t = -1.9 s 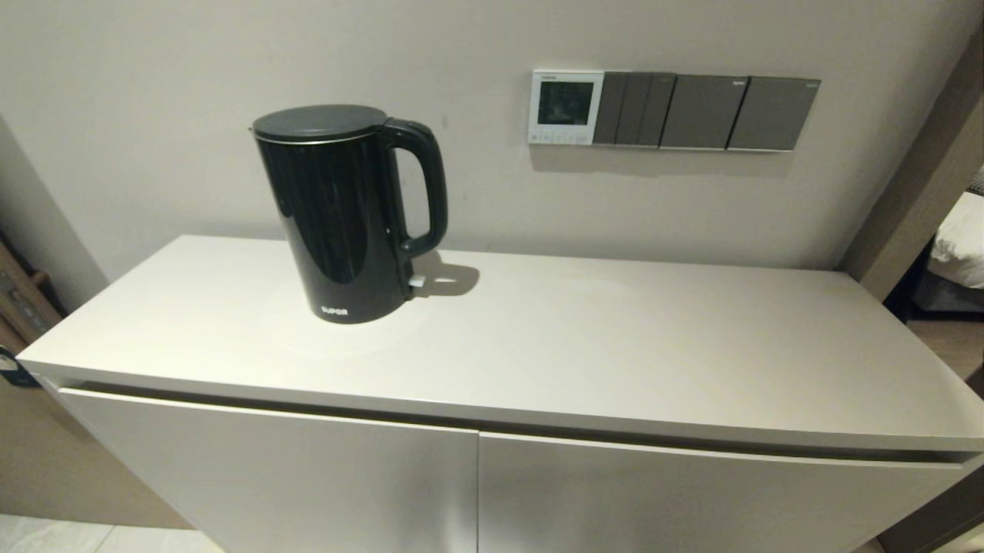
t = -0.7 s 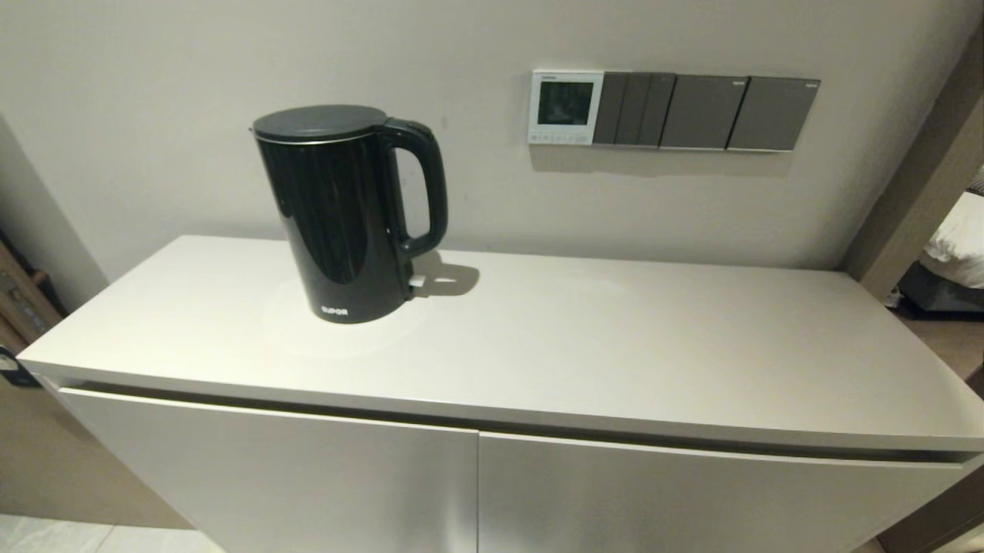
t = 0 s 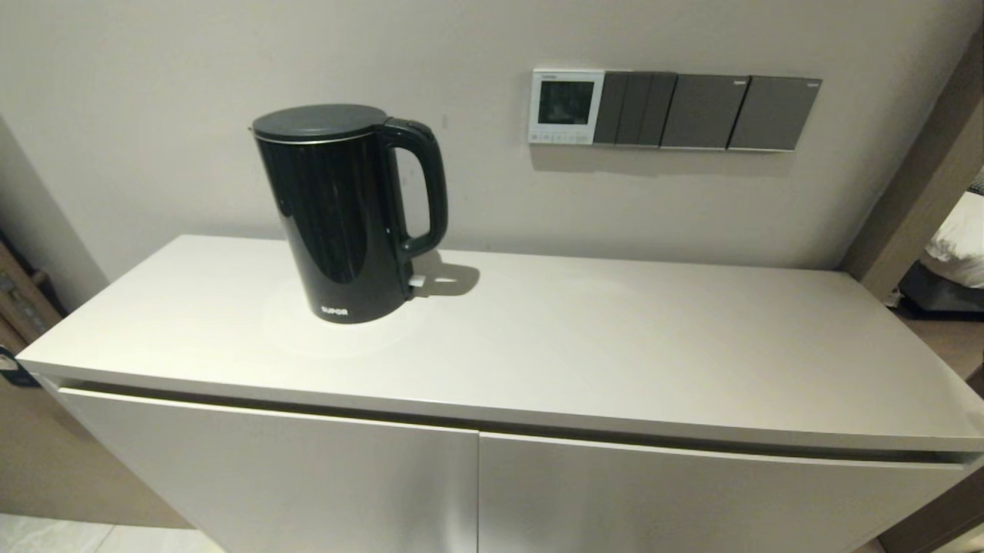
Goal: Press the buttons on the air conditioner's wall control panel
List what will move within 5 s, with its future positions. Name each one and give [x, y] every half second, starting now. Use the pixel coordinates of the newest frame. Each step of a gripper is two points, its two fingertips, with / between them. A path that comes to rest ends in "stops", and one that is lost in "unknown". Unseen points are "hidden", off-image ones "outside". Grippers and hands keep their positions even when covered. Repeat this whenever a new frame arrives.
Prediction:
robot's right gripper: outside [893, 26]/[896, 28] [714, 53]/[717, 54] [608, 108]/[611, 109] [589, 131]/[591, 131] [593, 141]/[595, 141] [592, 129]/[594, 130] [585, 131]/[587, 132] [585, 130]/[587, 131] [567, 118]/[570, 119] [555, 123]/[557, 124]

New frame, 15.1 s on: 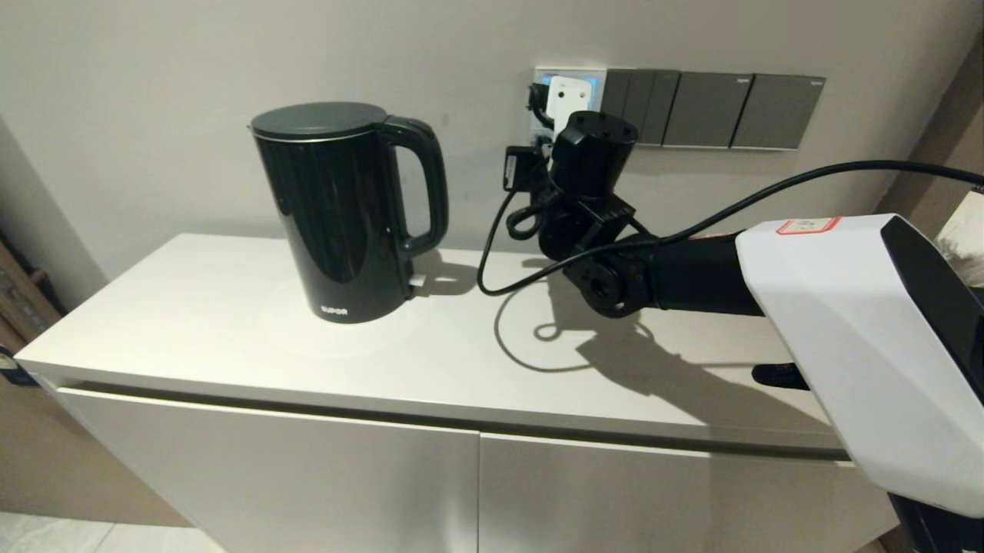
robot's right gripper: [546, 134]/[548, 134] [545, 130]/[548, 130] [583, 111]/[586, 111] [739, 61]/[742, 61] [981, 72]/outside outside outside outside outside outside outside

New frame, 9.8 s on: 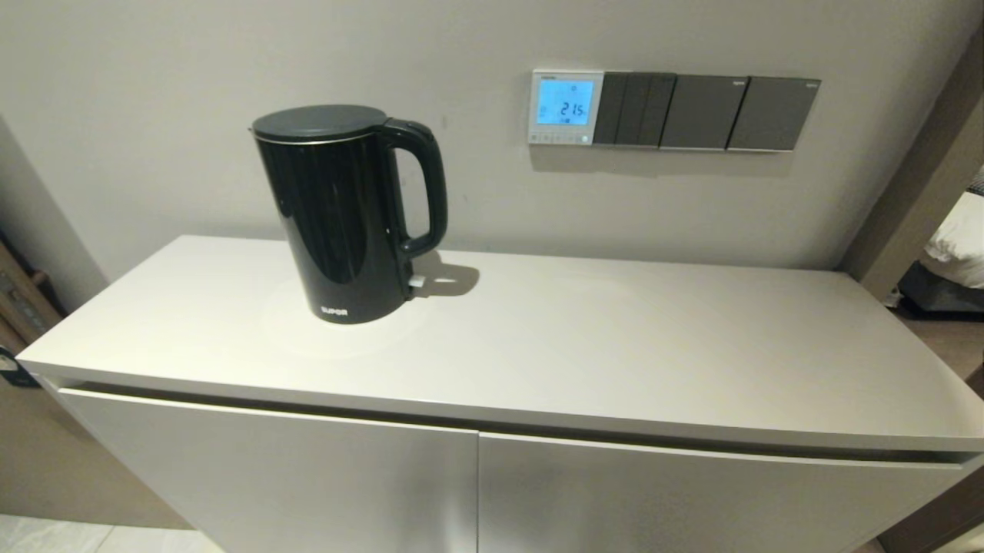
robot's right gripper: outside outside outside [959, 1]/[962, 3] [776, 61]/[779, 62] [669, 102]/[672, 103] [616, 119]/[619, 120] [594, 130]/[597, 131] [592, 132]/[595, 133] [589, 135]/[591, 135] [587, 138]/[589, 139]

